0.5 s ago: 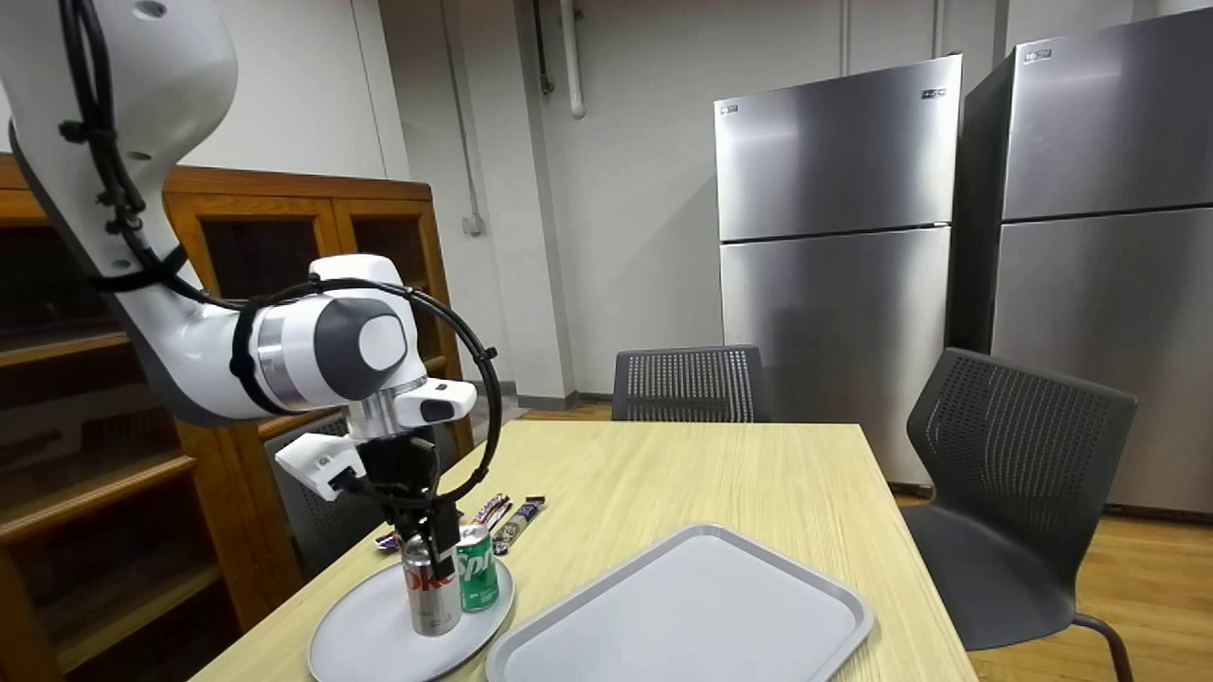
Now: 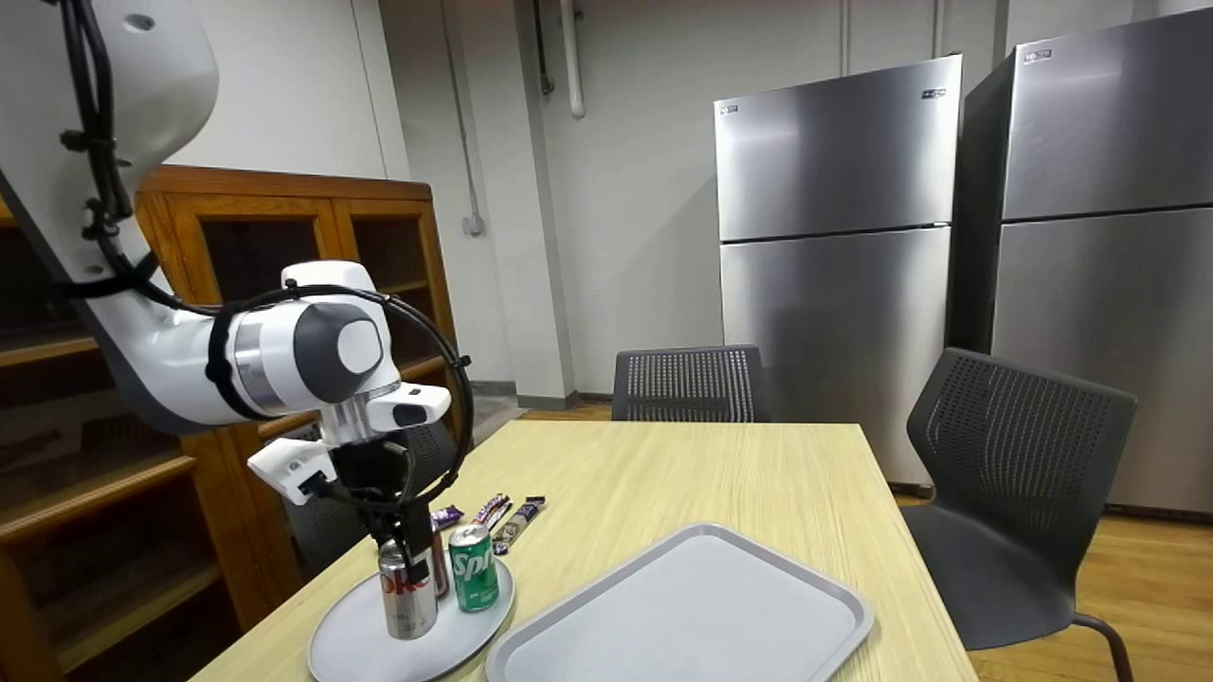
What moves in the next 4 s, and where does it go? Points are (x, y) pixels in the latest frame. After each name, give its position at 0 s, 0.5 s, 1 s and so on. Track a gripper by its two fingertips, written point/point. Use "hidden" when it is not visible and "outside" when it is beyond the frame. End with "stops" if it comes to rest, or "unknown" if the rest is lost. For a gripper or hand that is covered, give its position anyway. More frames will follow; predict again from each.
gripper: (421, 575)/(394, 562) (407, 585)/(381, 572) (402, 590)/(377, 576) (404, 590)/(382, 577) (411, 594)/(389, 581) (423, 582)/(392, 563) (435, 554)/(404, 535) (462, 522)/(429, 505) (496, 500)/(463, 482)

